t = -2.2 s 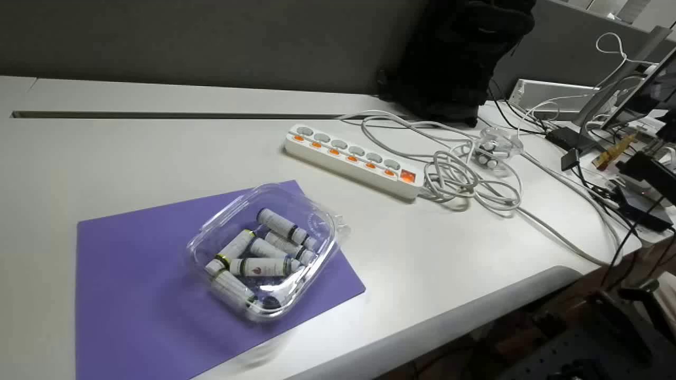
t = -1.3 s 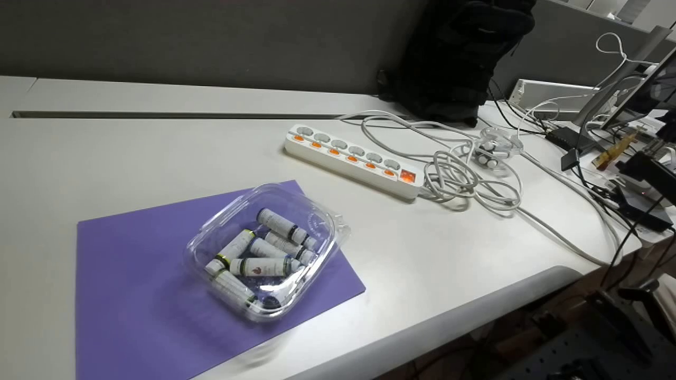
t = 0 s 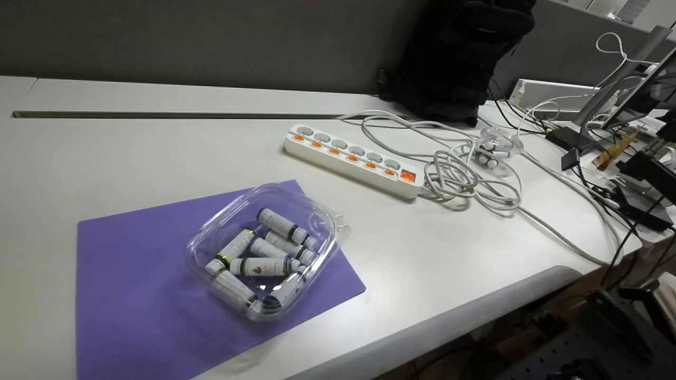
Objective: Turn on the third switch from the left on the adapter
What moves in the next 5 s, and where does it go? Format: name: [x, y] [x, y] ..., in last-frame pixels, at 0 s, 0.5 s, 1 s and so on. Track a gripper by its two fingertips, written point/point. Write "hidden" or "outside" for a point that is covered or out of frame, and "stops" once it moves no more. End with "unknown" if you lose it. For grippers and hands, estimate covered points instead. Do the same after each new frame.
black robot gripper: outside outside outside [351, 50]/[355, 53] [340, 92]/[344, 94] [336, 108]/[341, 110] [337, 127]/[341, 128] [333, 133]/[337, 134] [326, 145]/[331, 146] stops

